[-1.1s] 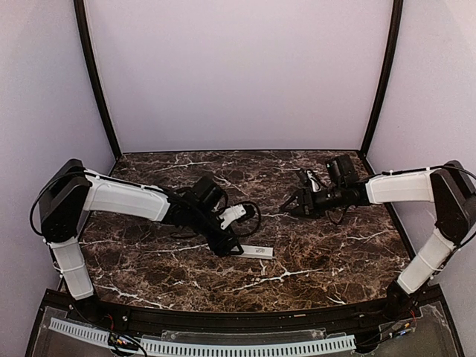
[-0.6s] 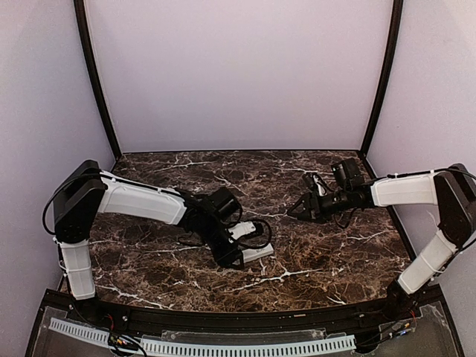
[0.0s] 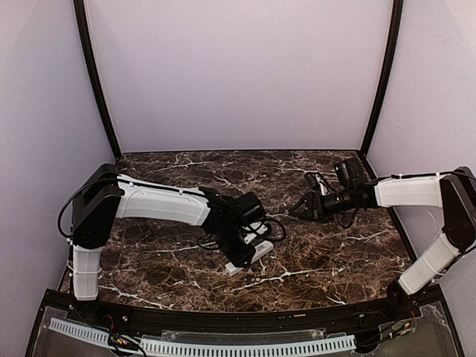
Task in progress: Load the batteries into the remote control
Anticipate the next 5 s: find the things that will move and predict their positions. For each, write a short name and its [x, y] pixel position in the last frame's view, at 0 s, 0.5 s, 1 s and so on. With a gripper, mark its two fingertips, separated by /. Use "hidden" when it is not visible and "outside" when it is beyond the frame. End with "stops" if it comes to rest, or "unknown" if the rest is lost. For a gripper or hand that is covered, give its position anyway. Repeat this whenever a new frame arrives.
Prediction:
white remote control: [249, 257] [251, 242] [257, 221] [266, 194] [270, 186] [270, 184] [271, 185] [274, 189] [266, 214] [265, 225] [265, 226]
left gripper: [251, 263]/[243, 257] [254, 248]/[246, 243] [260, 228]/[254, 224] [271, 201]/[266, 197] [274, 193]/[271, 190] [274, 191]/[271, 188] [275, 189]/[271, 186] [249, 173]/[246, 168] [231, 176]/[229, 173] [229, 182]/[227, 179] [228, 182]/[227, 180]
right gripper: [289, 215]/[289, 211] [292, 209]/[292, 205] [292, 200]/[292, 194] [288, 187]/[287, 175] [276, 177]/[274, 171] [269, 173]/[271, 170] [269, 174]/[271, 171] [271, 180]/[274, 178] [261, 211]/[265, 208] [259, 226]/[264, 222] [259, 227]/[264, 223]

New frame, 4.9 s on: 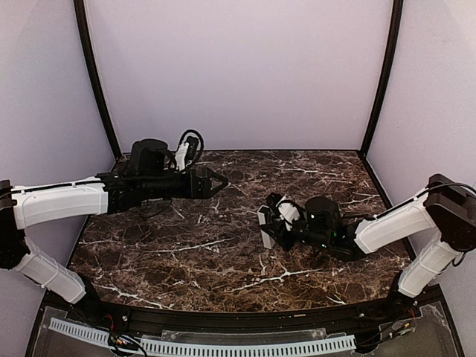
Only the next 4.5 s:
white remote control: [266, 227] [260, 225] [263, 234] [264, 239] [265, 241] [265, 243] [265, 243] [259, 247] [251, 249] [248, 250]
left gripper: [228, 182]/[227, 180] [227, 183]/[225, 181] [212, 183]/[210, 181] [205, 184]/[203, 182] [204, 185]/[203, 183] [204, 187]/[202, 184] [205, 188]/[203, 186] [206, 189]/[204, 187] [208, 192]/[207, 190] [210, 194]/[208, 192]
right gripper: [260, 228]/[266, 224] [253, 224]/[260, 221] [256, 232]/[263, 228] [257, 233]/[266, 230] [259, 229]/[268, 228] [265, 226]/[274, 225] [281, 235]/[288, 236] [269, 248]/[275, 251] [257, 259]/[264, 263] [261, 241]/[274, 248]

